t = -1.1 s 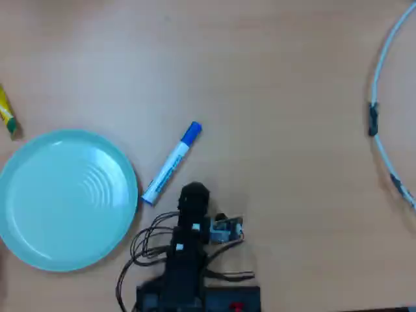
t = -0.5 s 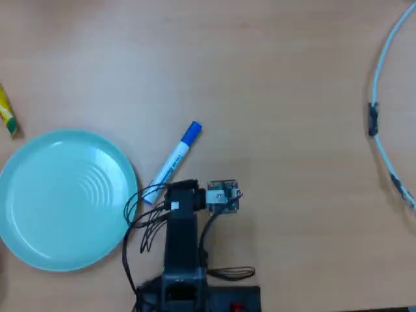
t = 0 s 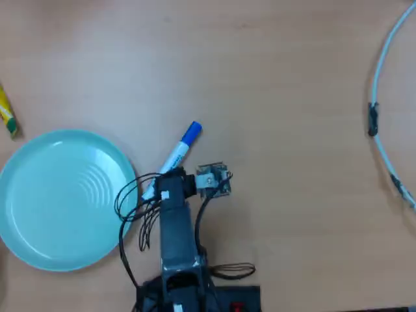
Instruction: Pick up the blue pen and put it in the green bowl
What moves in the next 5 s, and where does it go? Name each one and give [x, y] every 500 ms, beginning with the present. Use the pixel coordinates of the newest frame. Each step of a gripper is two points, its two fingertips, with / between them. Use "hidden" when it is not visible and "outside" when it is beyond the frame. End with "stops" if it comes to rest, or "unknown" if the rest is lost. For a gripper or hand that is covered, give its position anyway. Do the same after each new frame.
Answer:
blue and white marker pen: [172, 163] [172, 163] [172, 163] [171, 163] [171, 163] [172, 162] [171, 157] [170, 155] [169, 155] [147, 157] [111, 161]
gripper: [171, 185]/[171, 185] [154, 176]/[168, 187] [140, 165]/[163, 181] [135, 165]/[159, 177] [139, 166]/[162, 177] [147, 167]/[168, 179] [165, 176]/[167, 178] [164, 173]/[166, 175] [161, 168]/[163, 170] [135, 160]/[137, 163] [85, 159]/[88, 160]

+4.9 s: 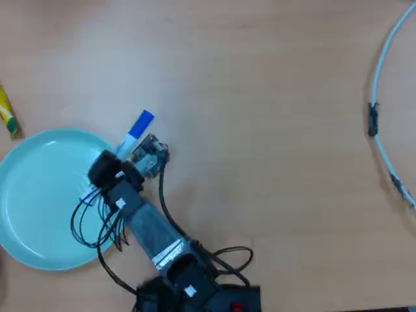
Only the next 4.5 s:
blue and white marker pen: [117, 158] [89, 174] [76, 185] [69, 185] [61, 183] [42, 181] [32, 181] stops
gripper: [96, 157]/[99, 159] [67, 176]/[70, 177] [53, 186]/[56, 188] [40, 186]/[43, 188] [35, 187]/[38, 189] [14, 177]/[41, 190] [66, 184]/[69, 187] [101, 168]/[101, 168] [184, 178]/[184, 178] [199, 197]/[199, 197]

